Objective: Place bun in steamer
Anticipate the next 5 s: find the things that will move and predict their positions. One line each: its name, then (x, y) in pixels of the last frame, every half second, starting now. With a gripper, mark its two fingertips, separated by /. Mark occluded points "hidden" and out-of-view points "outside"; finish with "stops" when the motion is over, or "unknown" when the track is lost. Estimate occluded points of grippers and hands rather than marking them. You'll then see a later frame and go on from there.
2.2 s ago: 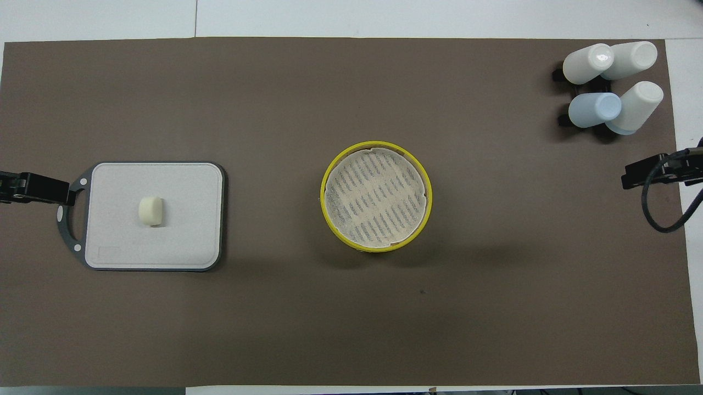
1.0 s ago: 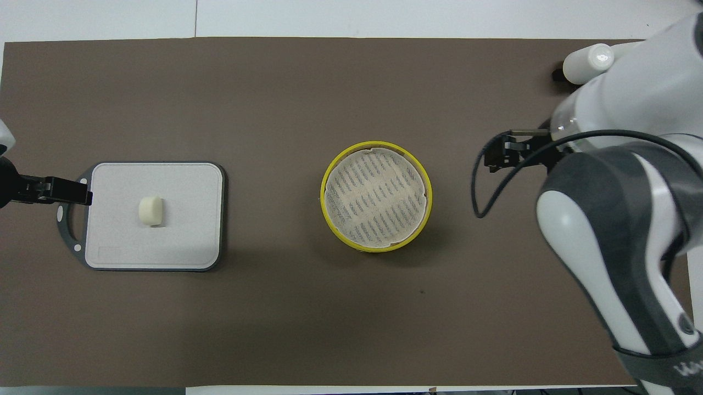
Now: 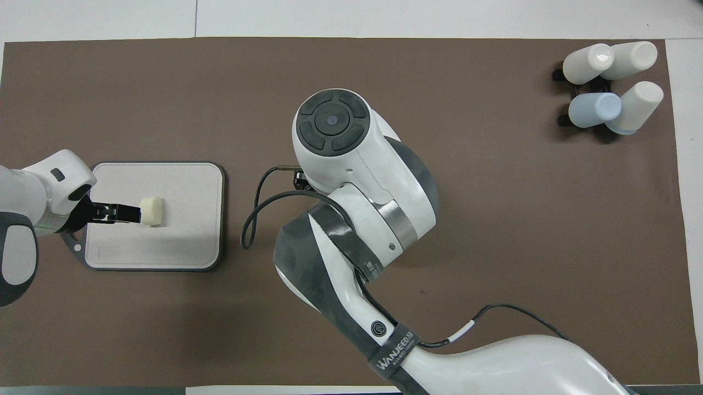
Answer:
small white bun: (152, 211) (152, 211) (152, 211) (152, 211) (152, 211) (148, 209) (164, 194) (238, 176) hidden hidden hidden
robot's left gripper: (144, 216)/(101, 215) (157, 212)/(117, 211) (162, 211)/(122, 211) (167, 207)/(129, 206) (167, 206)/(131, 205) (156, 207)/(147, 207) (154, 194)/(144, 194) (249, 161)/(238, 164) (341, 178)/(328, 180) (372, 200)/(360, 201) (387, 202)/(355, 206)
robot's right gripper: (351, 193)/(308, 190) (342, 198)/(302, 196) (344, 201)/(306, 200) (340, 203)/(310, 202) (325, 200)/(321, 200) (379, 154)/(374, 154) (452, 140)/(447, 140) (473, 140)/(468, 140) (477, 143)/(472, 143) stops

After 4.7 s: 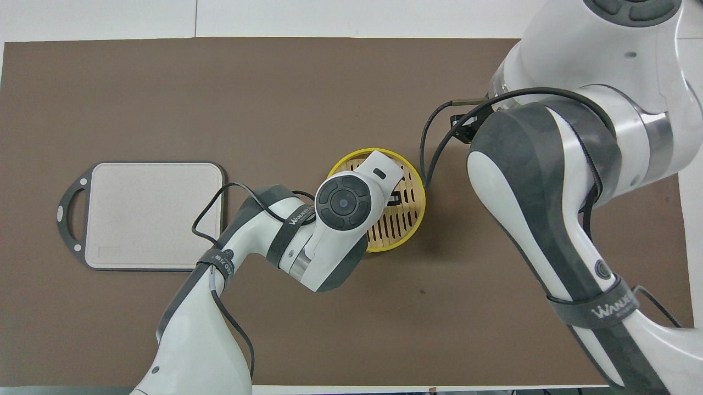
robot's left gripper: (377, 200)/(360, 202) (389, 201)/(350, 207) (332, 177)/(289, 189) (209, 171)/(160, 183) (101, 190)/(46, 195) (87, 198)/(29, 200) (82, 196)/(22, 197) (80, 186)/(20, 188) stops
robot's right gripper: (479, 145)/(474, 145) (479, 144)/(474, 144) (475, 143)/(470, 143) (384, 164)/(379, 164) (326, 195)/(321, 195) (317, 196)/(313, 195) (324, 194)/(320, 194) (325, 193)/(321, 192) (335, 194)/(307, 191) (384, 155)/(337, 151) (534, 127)/(480, 131)

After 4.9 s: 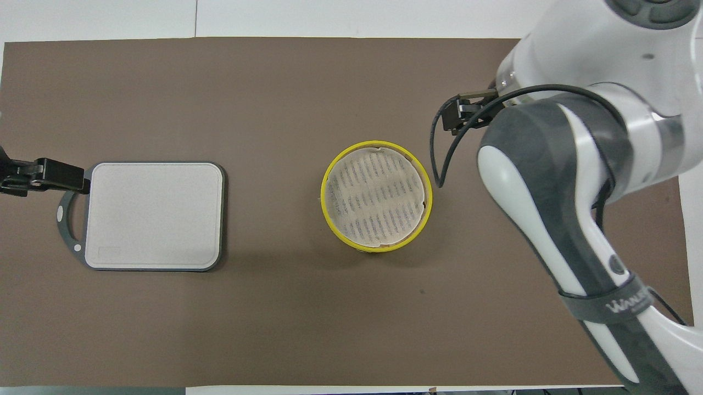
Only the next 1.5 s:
robot's right gripper: (504, 125)/(451, 130) (614, 140)/(560, 147) (660, 161)/(605, 163) (675, 162)/(619, 162)

